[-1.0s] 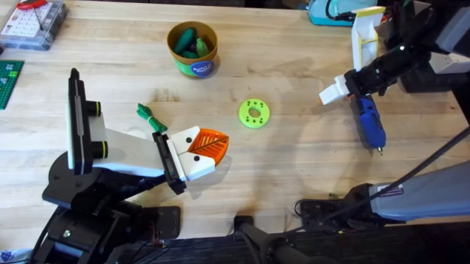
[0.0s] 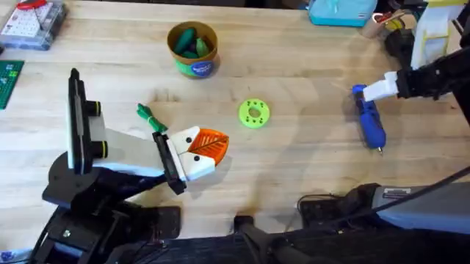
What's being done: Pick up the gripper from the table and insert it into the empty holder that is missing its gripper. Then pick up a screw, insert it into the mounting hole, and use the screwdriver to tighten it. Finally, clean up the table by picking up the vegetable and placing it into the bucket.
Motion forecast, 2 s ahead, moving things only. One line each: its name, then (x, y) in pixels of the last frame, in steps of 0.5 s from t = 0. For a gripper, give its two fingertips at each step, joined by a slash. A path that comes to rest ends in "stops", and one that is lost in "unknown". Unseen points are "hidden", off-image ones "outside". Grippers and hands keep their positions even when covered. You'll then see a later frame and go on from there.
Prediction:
right gripper: (366, 98)/(369, 98) (352, 109)/(366, 108) (344, 111)/(377, 105) (352, 105)/(376, 102) (355, 103)/(375, 100)

